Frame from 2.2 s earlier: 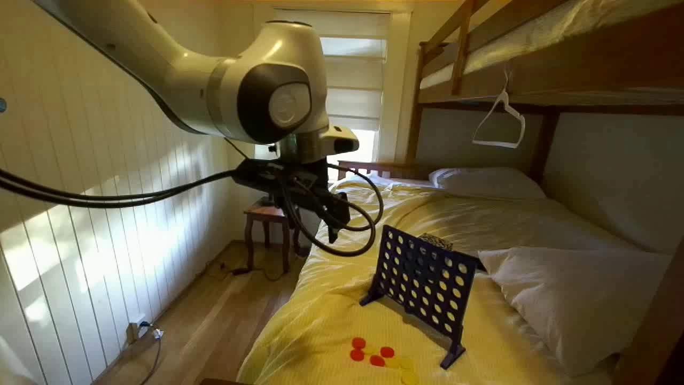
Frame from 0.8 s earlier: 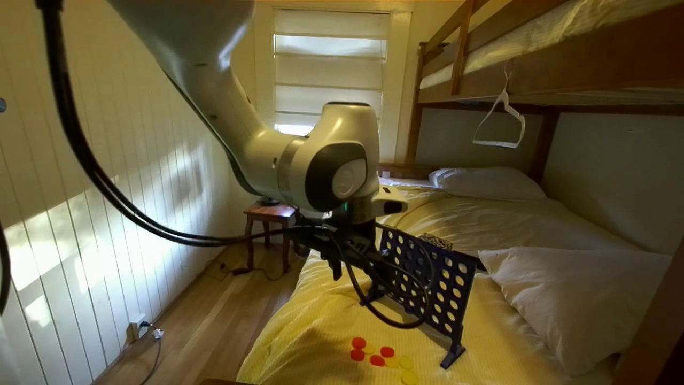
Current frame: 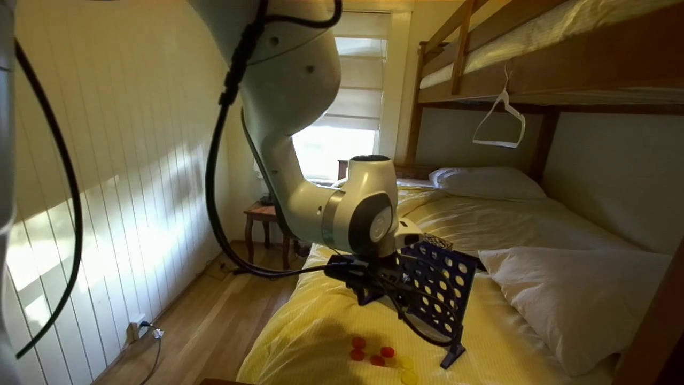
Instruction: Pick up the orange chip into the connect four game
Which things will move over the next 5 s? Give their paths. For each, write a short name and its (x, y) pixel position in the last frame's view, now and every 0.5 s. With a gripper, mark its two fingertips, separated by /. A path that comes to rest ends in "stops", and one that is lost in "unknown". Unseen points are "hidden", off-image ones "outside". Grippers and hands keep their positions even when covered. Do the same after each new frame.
orange chip: (387, 352) (387, 352) (387, 352) (387, 352) (387, 352) (387, 352) (387, 352) (390, 351) (398, 345) (404, 343) (402, 348)
gripper: (400, 315)/(364, 303) (402, 317)/(366, 304) (400, 336)/(365, 321) (405, 345)/(371, 331) (406, 350)/(377, 339) (407, 353)/(373, 341) (401, 355)/(380, 348) (397, 354)/(385, 349) (407, 345)/(395, 340) (412, 345)/(400, 338) (415, 352)/(393, 339)

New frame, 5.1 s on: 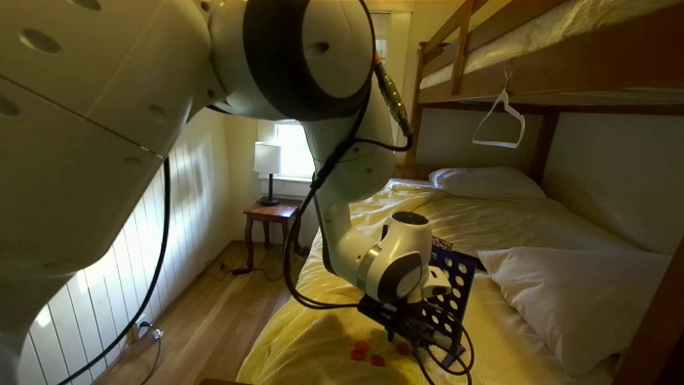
orange chip: (402, 349) (402, 347) (403, 344) hidden hidden (431, 296) hidden hidden hidden hidden hidden
gripper: (416, 352)/(392, 339) (409, 349)/(398, 342) (411, 345)/(399, 339) (413, 337)/(400, 332) (423, 320)/(410, 315) (440, 289)/(426, 284) (455, 261)/(441, 256) (465, 243)/(450, 236) (467, 238)/(453, 231) stops

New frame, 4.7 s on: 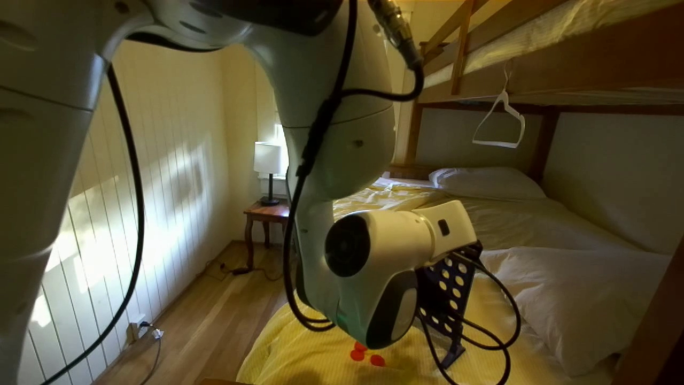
gripper: (467, 238)/(453, 231) (474, 241)/(459, 234) (481, 244)/(467, 237) (480, 245)/(466, 238) (480, 246)/(466, 239) (481, 246)/(467, 239) (480, 246)/(467, 239) (481, 249)/(467, 241) (479, 251)/(466, 243) stops

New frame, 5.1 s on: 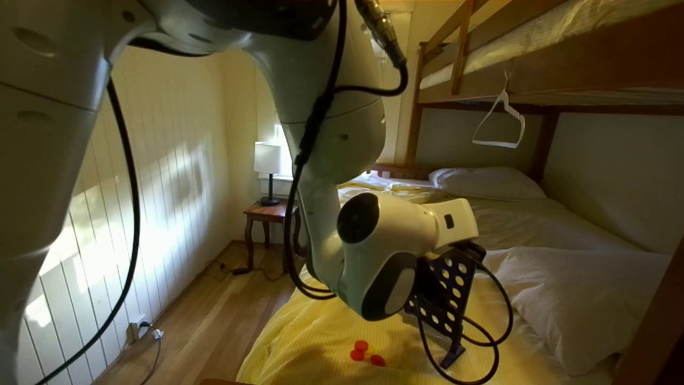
gripper: (474, 248)/(461, 241) (470, 247)/(457, 240) (469, 237)/(456, 232) (466, 236)/(453, 231) (464, 241)/(451, 236) (461, 240)/(448, 236) (463, 239)/(449, 234) (462, 240)/(449, 236) stops

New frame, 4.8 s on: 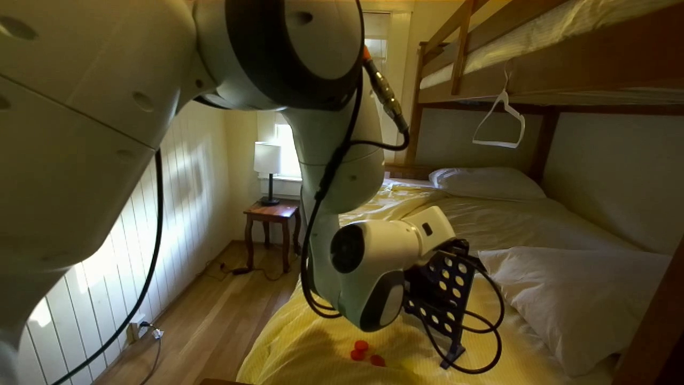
gripper: (460, 242)/(447, 239) (458, 243)/(446, 239) (459, 244)/(446, 240) (457, 245)/(445, 241) (458, 246)/(445, 243) (463, 246)/(437, 240) (470, 232)/(435, 222) (473, 233)/(437, 221) (474, 249)/(436, 234) (471, 263)/(433, 247) (466, 277)/(427, 261)

